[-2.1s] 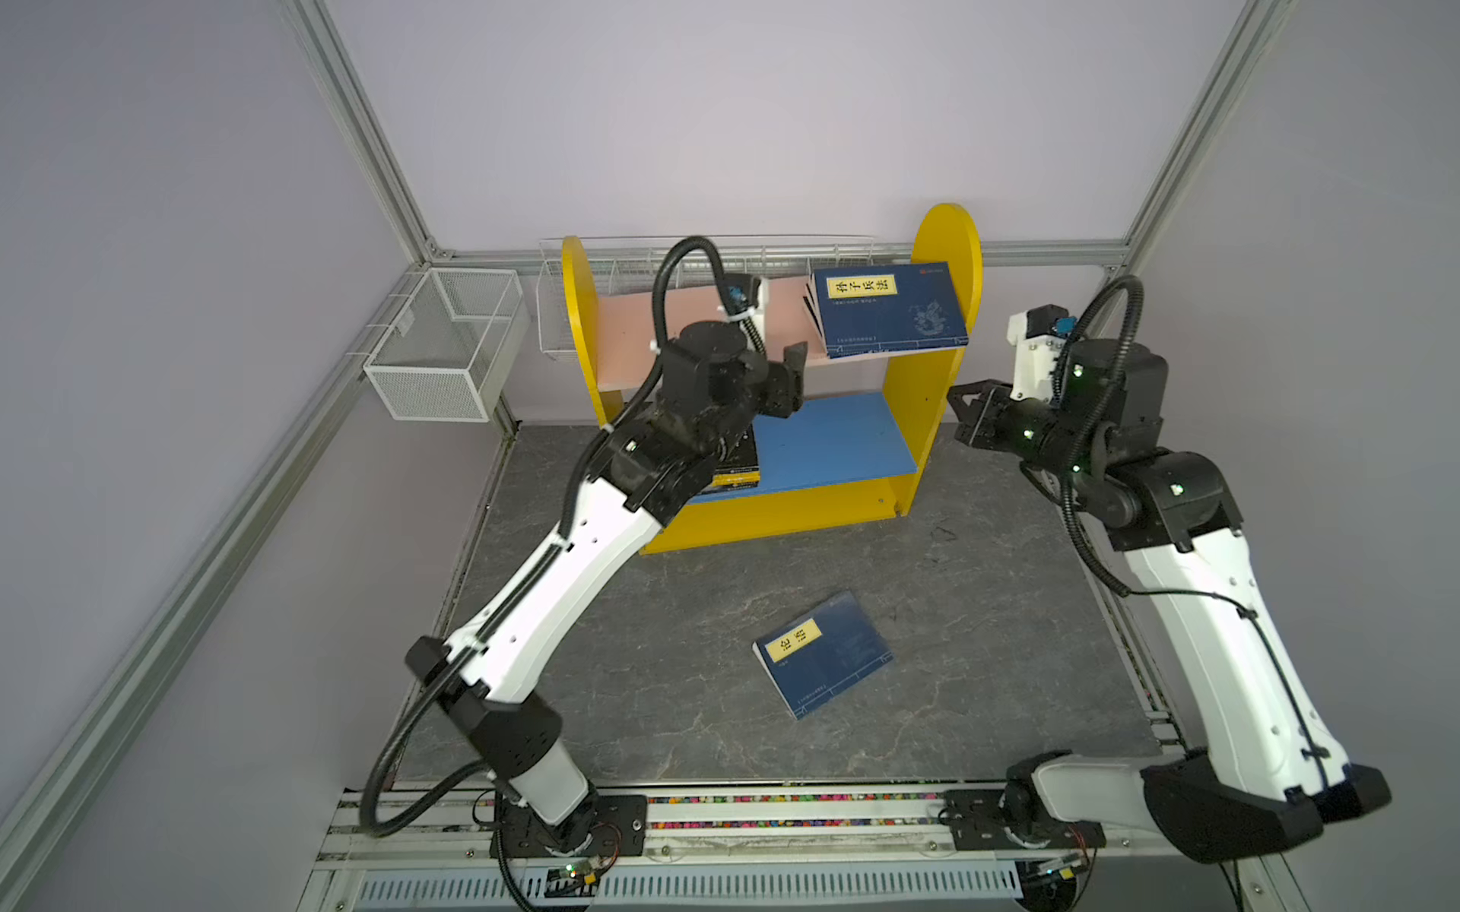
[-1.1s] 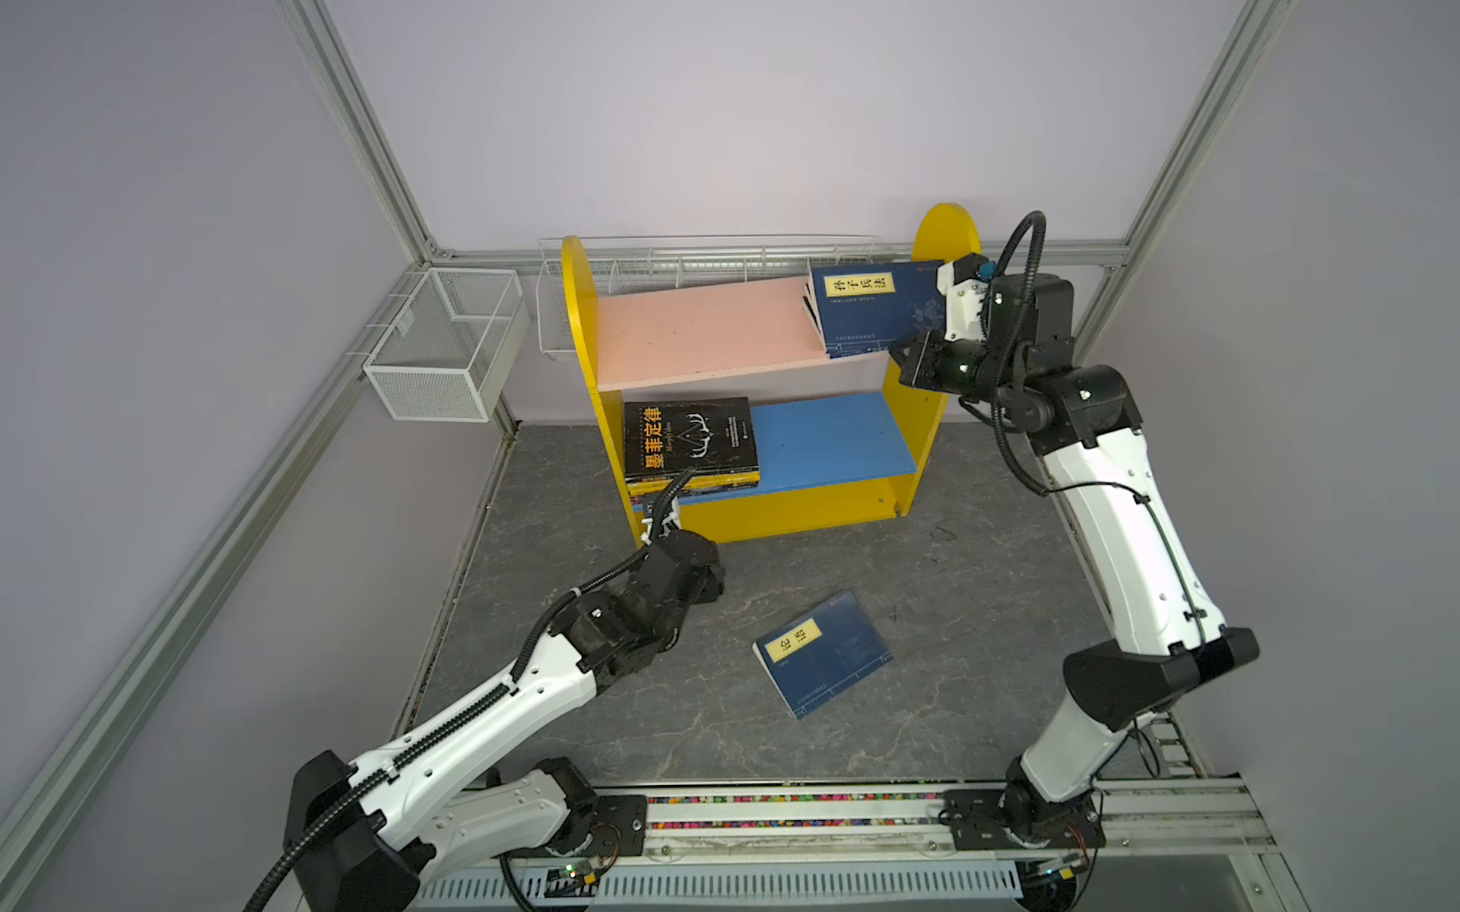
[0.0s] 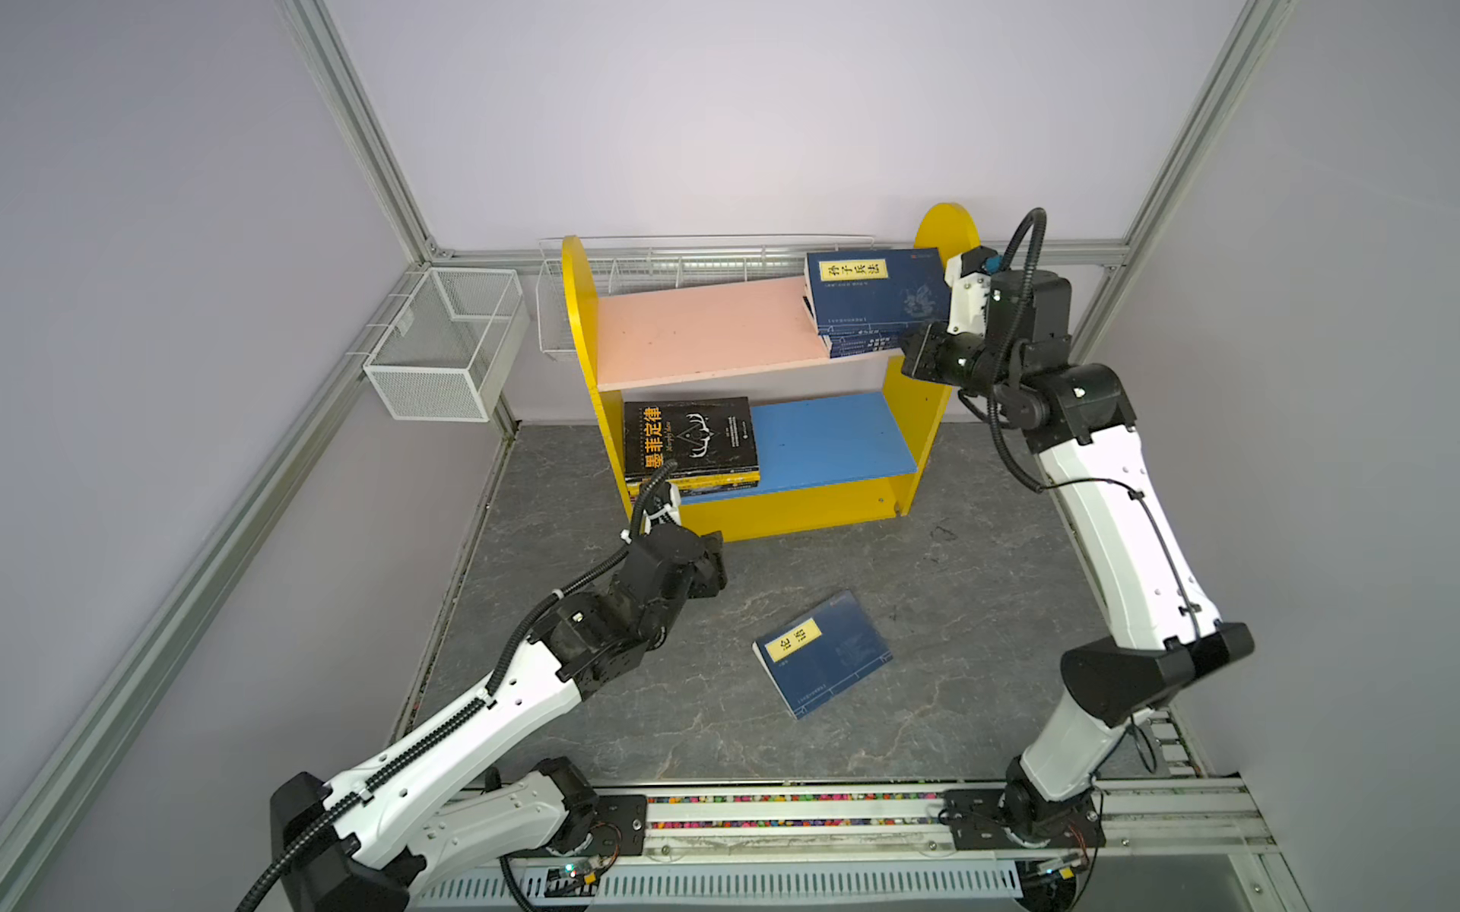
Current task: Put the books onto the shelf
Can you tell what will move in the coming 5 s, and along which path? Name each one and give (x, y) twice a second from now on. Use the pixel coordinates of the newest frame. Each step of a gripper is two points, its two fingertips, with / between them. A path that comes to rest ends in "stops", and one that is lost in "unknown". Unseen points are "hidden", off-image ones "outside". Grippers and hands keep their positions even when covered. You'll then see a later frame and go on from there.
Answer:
blue book with two-character label: (824, 654) (824, 654) (824, 654) (824, 654) (824, 654) (824, 654) (824, 654) (823, 651) (818, 637) stops
robot's left gripper: (672, 539)/(719, 535) (729, 285)/(773, 268) (768, 309)/(804, 295) (792, 311)/(822, 300) (799, 312)/(828, 303) (764, 312)/(798, 305) (737, 560)/(766, 566) (745, 616)/(771, 624) (759, 635)/(779, 644) (777, 632)/(792, 639) (778, 632)/(792, 639)
robot's right gripper: (901, 335)/(905, 336) (990, 426)/(996, 428) (1021, 462)/(1029, 464) (1021, 467)/(1030, 469) (1019, 469)/(1028, 471) (1009, 476)/(1020, 478) (897, 625)/(917, 625) (863, 691)/(901, 694) (841, 670)/(875, 676) (821, 603)/(849, 616) (842, 616)/(874, 628)

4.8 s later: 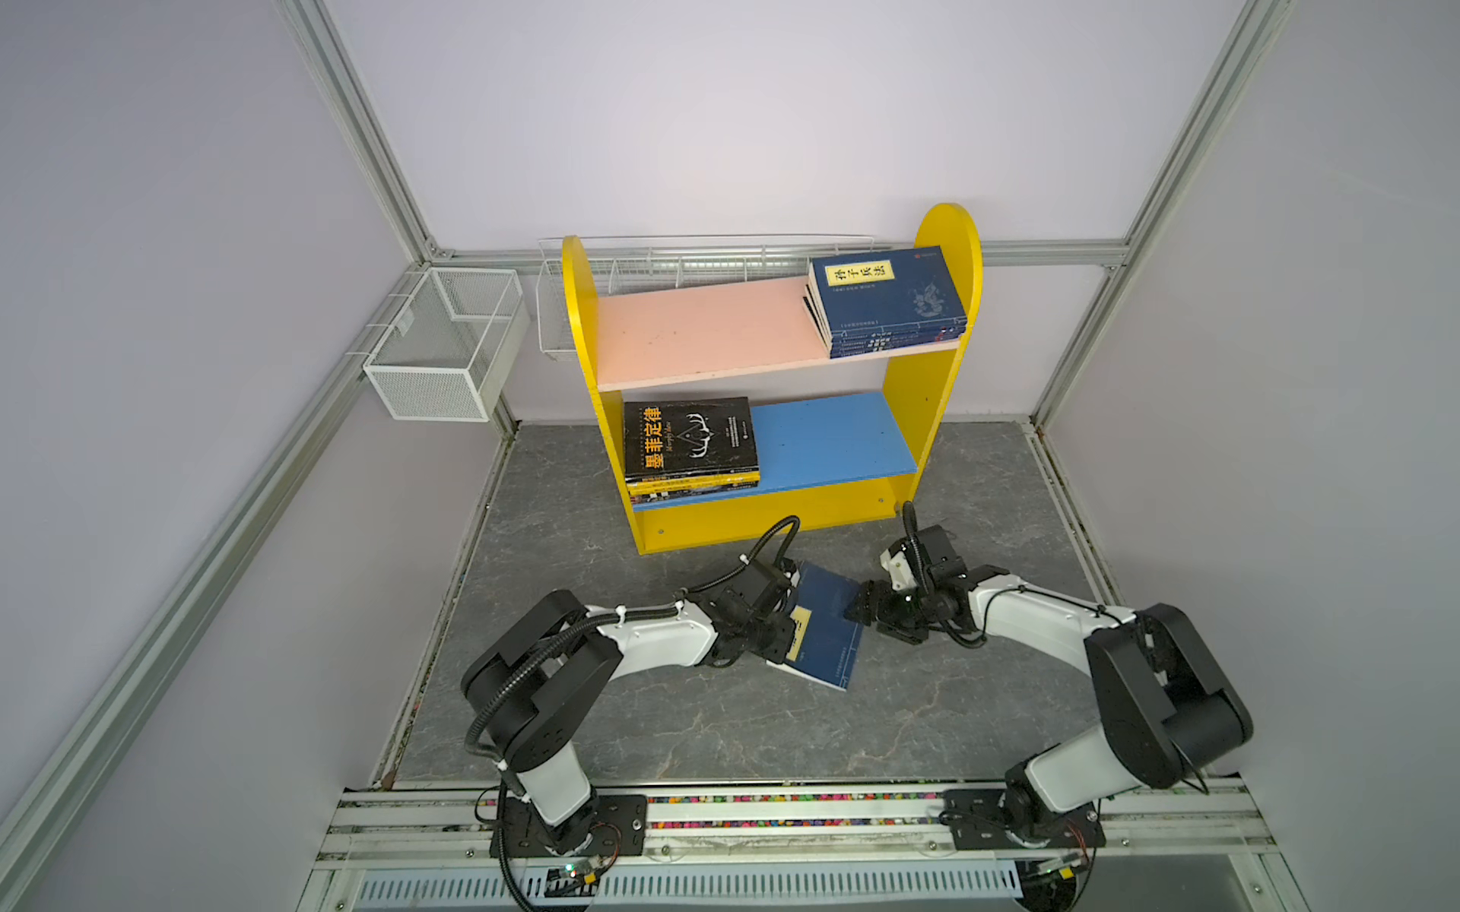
blue book with two-character label: (817, 627) (817, 623) (813, 613) (832, 582) (838, 530) (839, 475) (840, 435) (836, 422) (840, 401) (850, 359) (859, 336)
robot's left gripper: (777, 632)/(792, 639) (778, 633)/(792, 639) (783, 630)/(797, 637) (762, 613)/(789, 624) (762, 563)/(800, 582) (808, 528)/(830, 545) (810, 513)/(812, 514) (809, 510)/(811, 512) (799, 496)/(819, 511) (775, 475)/(799, 491) (809, 454)/(827, 471)
robot's right gripper: (845, 615)/(878, 629) (831, 606)/(857, 619) (813, 598)/(828, 607) (844, 590)/(847, 591) (884, 480)/(887, 479) (855, 473)/(857, 472) (862, 461)/(866, 460) (854, 476)/(863, 472) (856, 469)/(858, 467) (874, 375)/(876, 374) (863, 393)/(864, 393)

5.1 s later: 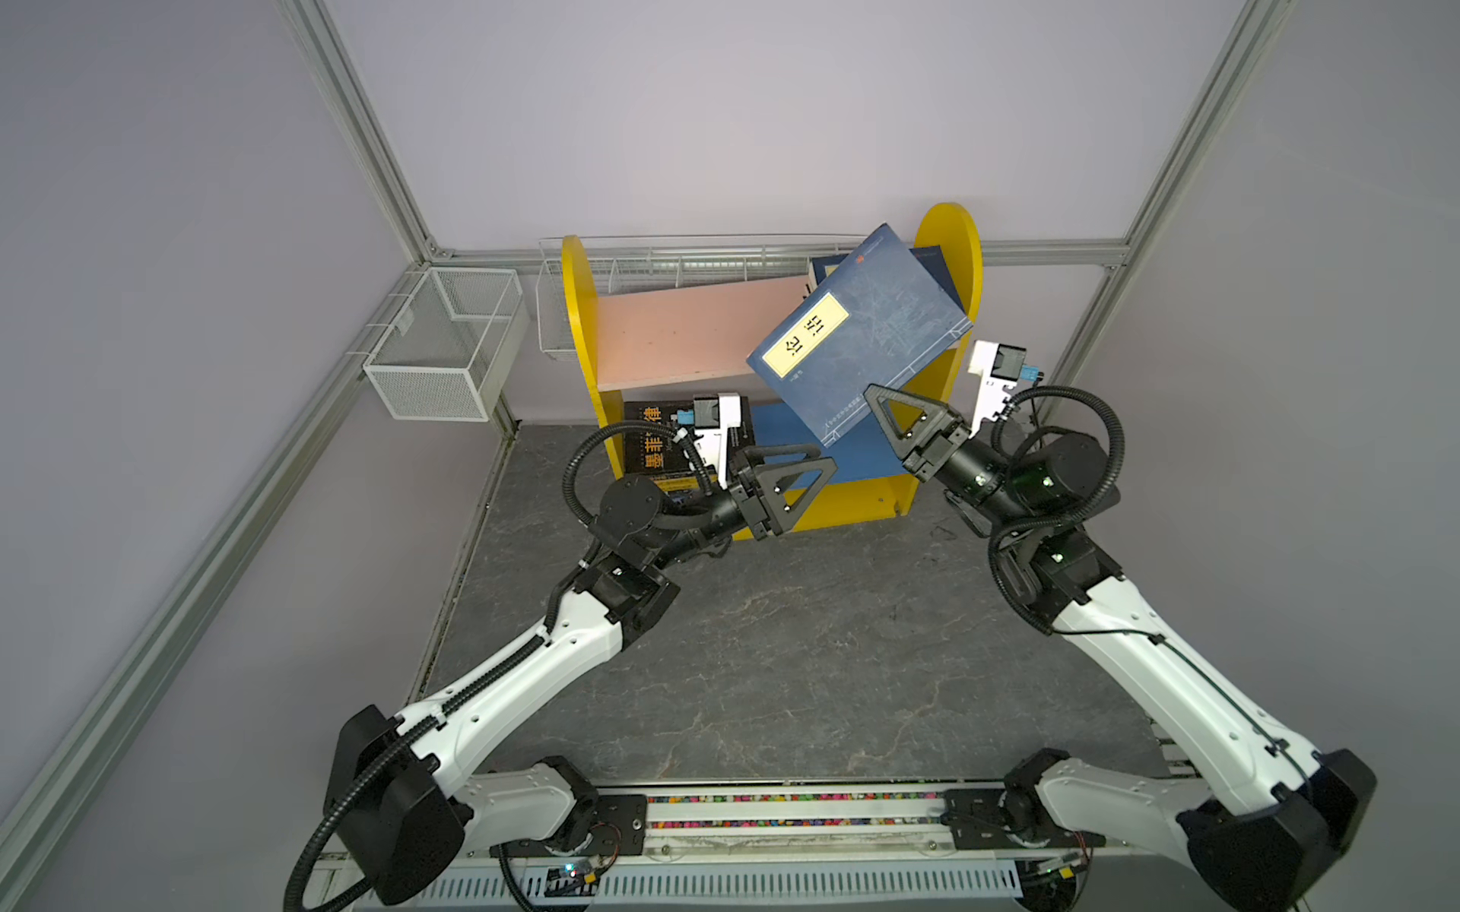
blue book with two-character label: (860, 335) (883, 333) (871, 367) (870, 378) (881, 379) (874, 371) stops
robot's left gripper: (816, 449)/(831, 464) (829, 440)/(830, 441) (820, 417)/(821, 421) (818, 412)/(818, 414) (793, 440)/(799, 446) (801, 444)/(810, 452) (813, 444)/(814, 445) (808, 444)/(815, 451) (811, 463)/(815, 474) (817, 450)/(819, 460) (809, 451)/(815, 459)
robot's right gripper: (867, 389)/(868, 388) (885, 391)/(885, 390) (874, 417)/(875, 417) (870, 428)/(871, 428) (887, 431)/(888, 430) (883, 424)/(883, 423) (866, 430)/(866, 430) (875, 425)/(874, 425) (909, 407)/(907, 407) (878, 419)/(877, 419) (875, 430)/(875, 430)

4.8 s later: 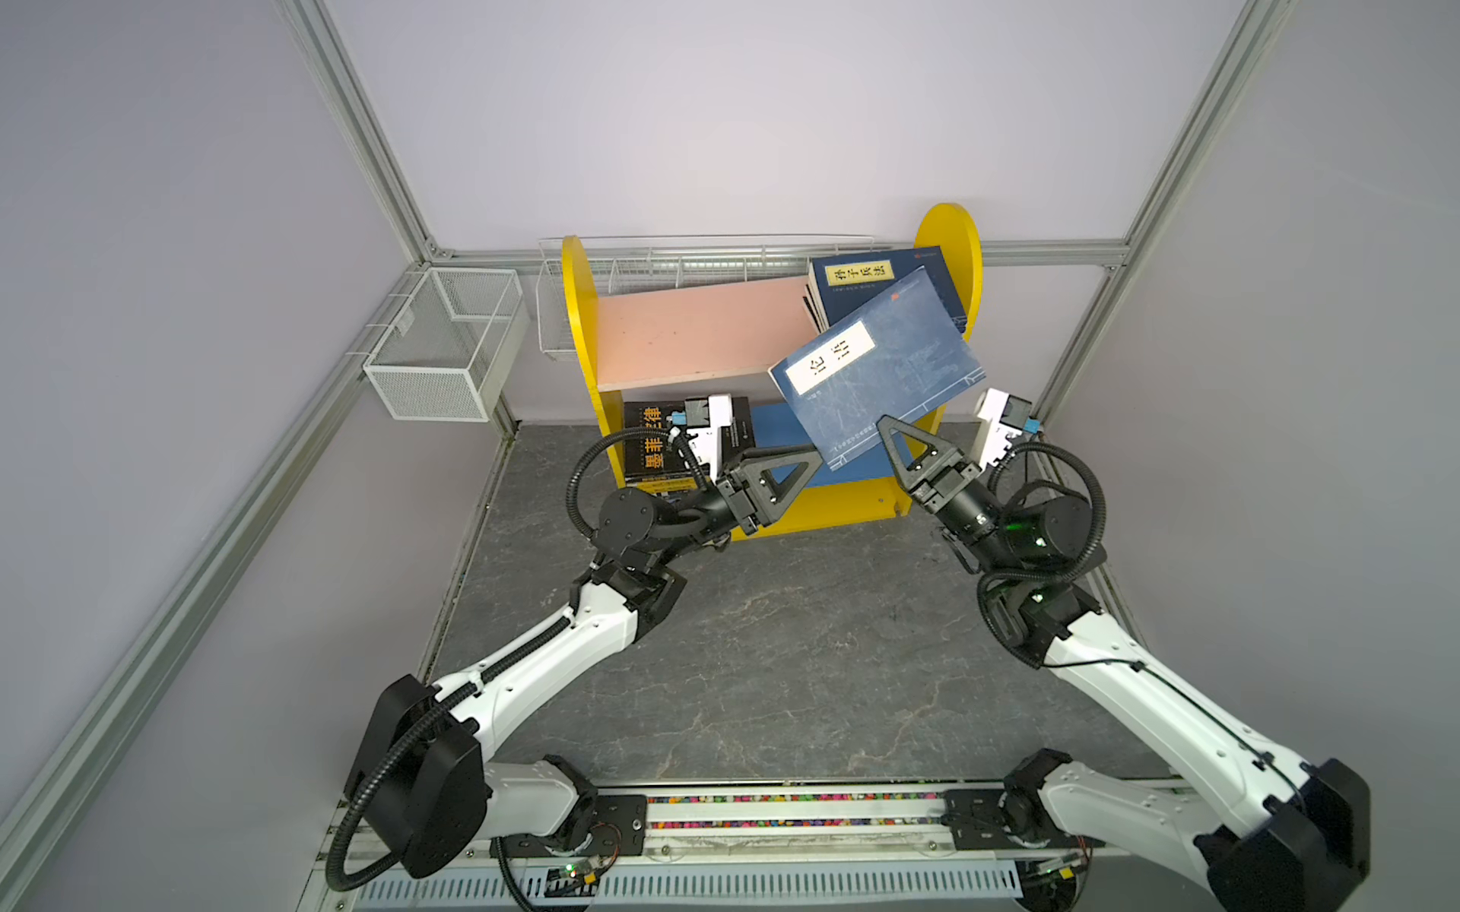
blue book with two-character label: (876, 367) (861, 380) (827, 263) (820, 181) (843, 220) (863, 259) (854, 271) stops
robot's left gripper: (815, 449)/(819, 459) (807, 451)/(813, 458) (801, 384)/(804, 384) (806, 269)/(809, 268) (817, 288)/(818, 286) (833, 304)/(835, 301) (805, 291)/(823, 262) (776, 291)/(803, 259) (722, 304)/(761, 271) (682, 311)/(687, 305) (727, 287)/(729, 286)
robot's right gripper: (879, 420)/(878, 420) (866, 438)/(866, 438) (889, 444)/(896, 451) (957, 460)/(973, 475) (950, 463)/(967, 477) (943, 467)/(960, 480) (924, 470)/(939, 480) stops

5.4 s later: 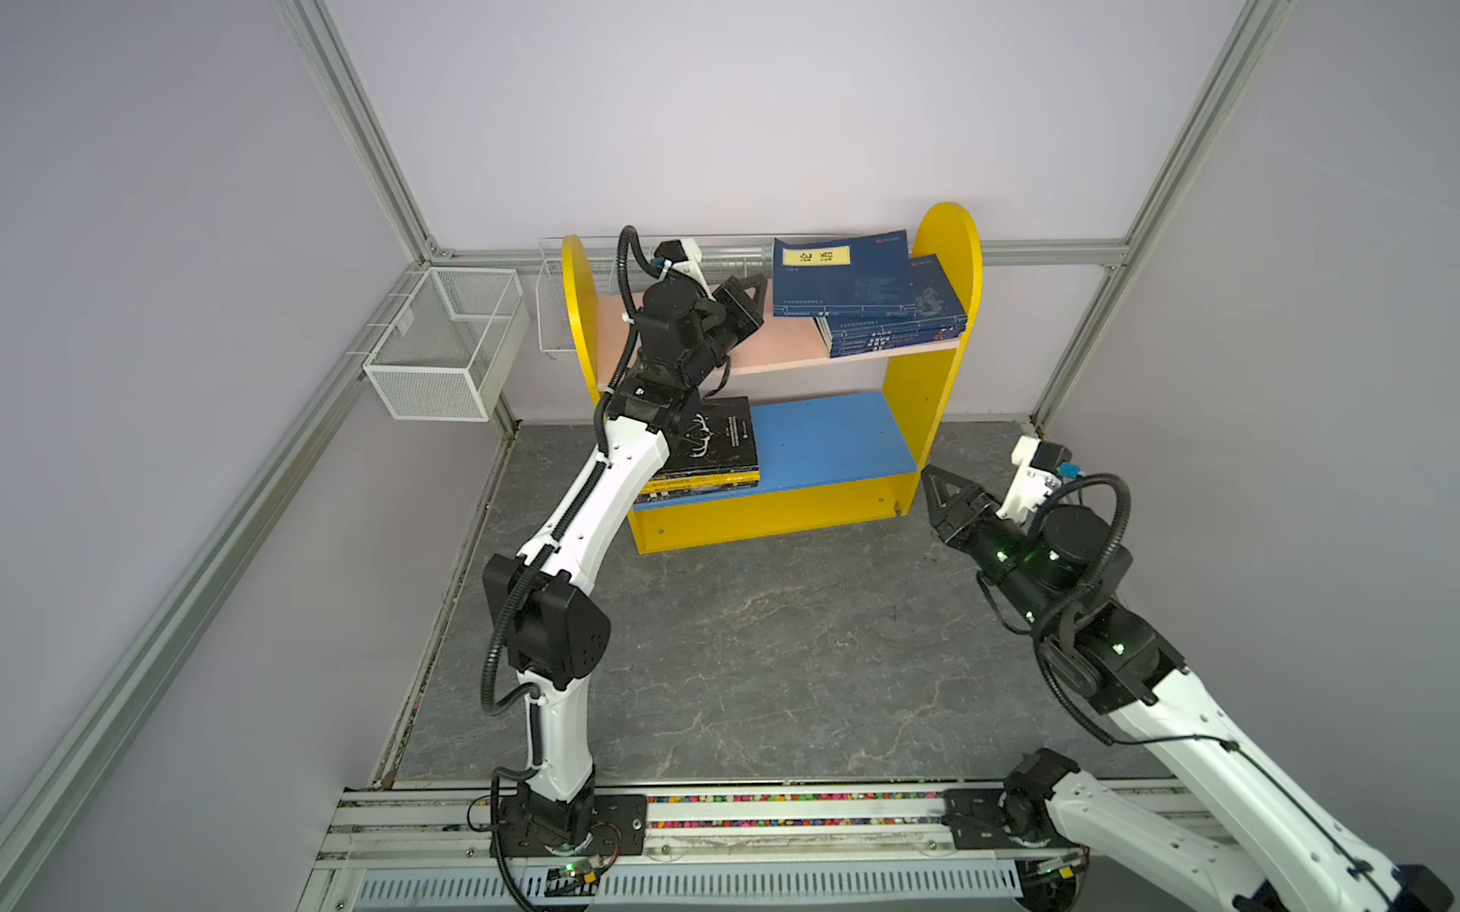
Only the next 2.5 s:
blue book with two-character label: (844, 276) (869, 276) (887, 276) stops
robot's left gripper: (768, 283)/(770, 281) (801, 287)/(804, 286) (823, 295)/(825, 293) (773, 314)/(780, 310) (649, 531)/(663, 528) (492, 600)/(551, 564)
robot's right gripper: (924, 468)/(936, 475) (934, 467)/(946, 474) (937, 468)/(950, 474) (980, 471)/(998, 477) (1002, 551)/(1043, 563) (967, 559)/(1010, 564)

